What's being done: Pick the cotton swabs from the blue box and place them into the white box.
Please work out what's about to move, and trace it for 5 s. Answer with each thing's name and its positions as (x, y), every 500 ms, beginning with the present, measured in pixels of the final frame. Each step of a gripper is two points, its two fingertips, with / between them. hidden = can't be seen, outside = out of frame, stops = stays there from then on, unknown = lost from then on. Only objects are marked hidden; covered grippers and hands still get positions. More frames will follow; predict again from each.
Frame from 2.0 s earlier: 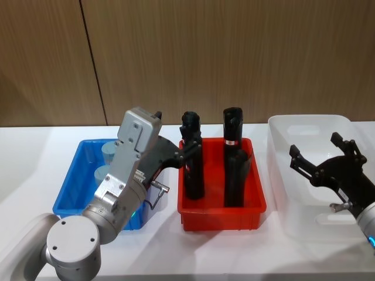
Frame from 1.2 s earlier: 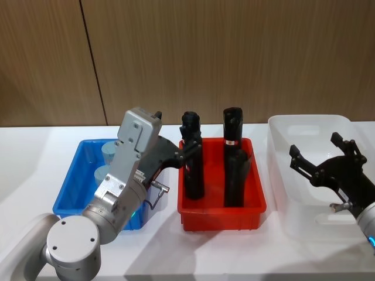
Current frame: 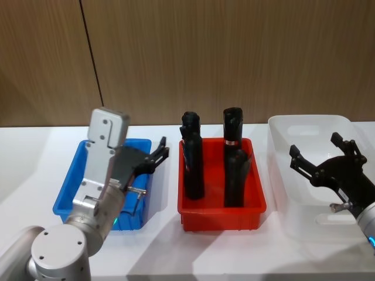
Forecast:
cotton swab jar with blue lid: hidden (107, 184) (107, 184) (107, 184) (107, 184) (107, 184) (107, 184) (108, 184) (110, 182) (113, 170) (115, 159)
robot's left gripper: (122, 131)/(161, 141) (92, 151)/(132, 156) (78, 170)/(117, 172) (76, 175)/(114, 176) (79, 176)/(115, 177) (83, 177)/(117, 178) (88, 173)/(121, 175) (94, 173)/(126, 175) (102, 173)/(128, 175) (103, 170)/(124, 171) (104, 150)/(126, 153)

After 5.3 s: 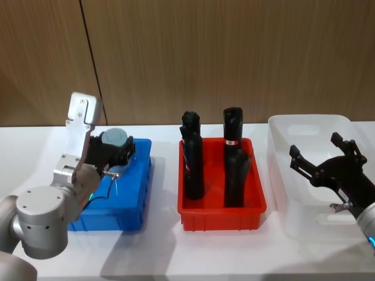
cotton swab jar with blue lid: (117, 152) (138, 149) (160, 145) (186, 151) (208, 160) (218, 165) (221, 167) stops
robot's left gripper: (106, 134)/(130, 139) (122, 126)/(145, 134) (150, 128)/(172, 138) (180, 134)/(200, 146) (205, 141)/(222, 156) (214, 145)/(231, 161) (217, 146)/(234, 163) stops
robot's right gripper: (294, 149)/(334, 138) (294, 149)/(334, 138) (294, 149)/(334, 137) (294, 149)/(334, 138) (294, 149)/(334, 138) (294, 149)/(334, 138) (287, 153)/(326, 139) (271, 168)/(304, 147) (266, 180)/(292, 155) (262, 182)/(283, 155) (248, 185)/(267, 157)

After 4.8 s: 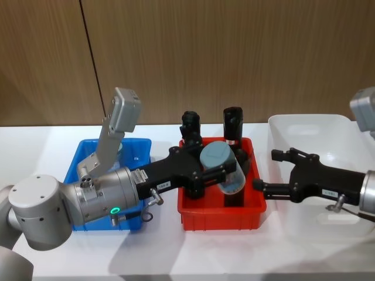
cotton swab jar with blue lid: (223, 167) (223, 167) (223, 167) (223, 167) (224, 167) (224, 167) (221, 169) (232, 164) (253, 155) (274, 146) (301, 138)
robot's right gripper: (254, 183)/(274, 156) (241, 188)/(259, 160) (233, 189)/(251, 161) (224, 190)/(242, 162) (218, 192)/(236, 163) (215, 189)/(231, 163) (214, 186)/(226, 166) (216, 185)/(228, 166) (235, 179)/(249, 161) (267, 162)/(283, 148) (294, 150)/(312, 140)

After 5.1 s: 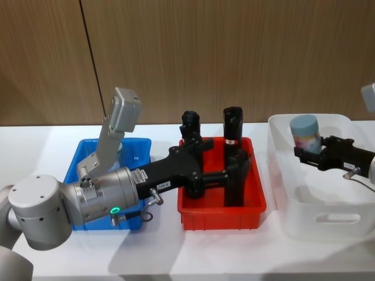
cotton swab jar with blue lid: (306, 136) (314, 182) (327, 188) (338, 193) stops
robot's left gripper: (214, 143)/(238, 168) (214, 143)/(238, 168) (213, 143)/(237, 168) (205, 139)/(232, 163) (192, 132)/(223, 155) (176, 124)/(210, 145) (163, 116)/(199, 136) (160, 115)/(197, 134) stops
robot's right gripper: (297, 151)/(315, 140) (306, 159)/(330, 148) (307, 161)/(334, 149) (298, 162)/(327, 149) (291, 160)/(322, 146) (290, 155)/(325, 142) (294, 149)/(334, 137) (294, 149)/(334, 137) (293, 150)/(332, 138) (280, 162)/(315, 146) (262, 170)/(294, 153)

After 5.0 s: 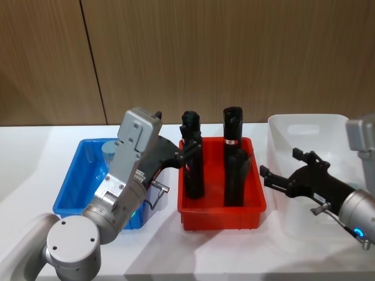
black cylindrical roll: (236, 180) (236, 180) (236, 180) (236, 180) (237, 180) (239, 179) (241, 175) (246, 163) (252, 150) (273, 138) (294, 126)
robot's right gripper: (262, 170)/(294, 153) (247, 174)/(277, 157) (237, 175)/(266, 160) (227, 174)/(256, 159) (221, 170)/(250, 156) (222, 164)/(247, 153) (228, 159)/(245, 151) (234, 148)/(251, 141) (244, 130)/(263, 123) (264, 105)/(283, 98) (289, 89)/(310, 82)

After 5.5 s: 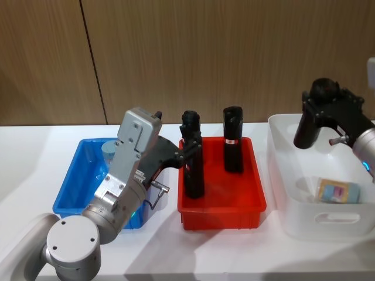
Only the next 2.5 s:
black cylindrical roll: (315, 114) (314, 135) (314, 157) (313, 170) stops
robot's right gripper: (307, 96)/(328, 89) (307, 105)/(342, 94) (307, 109)/(343, 98) (303, 123)/(340, 112) (298, 139)/(336, 128) (294, 149)/(334, 137)

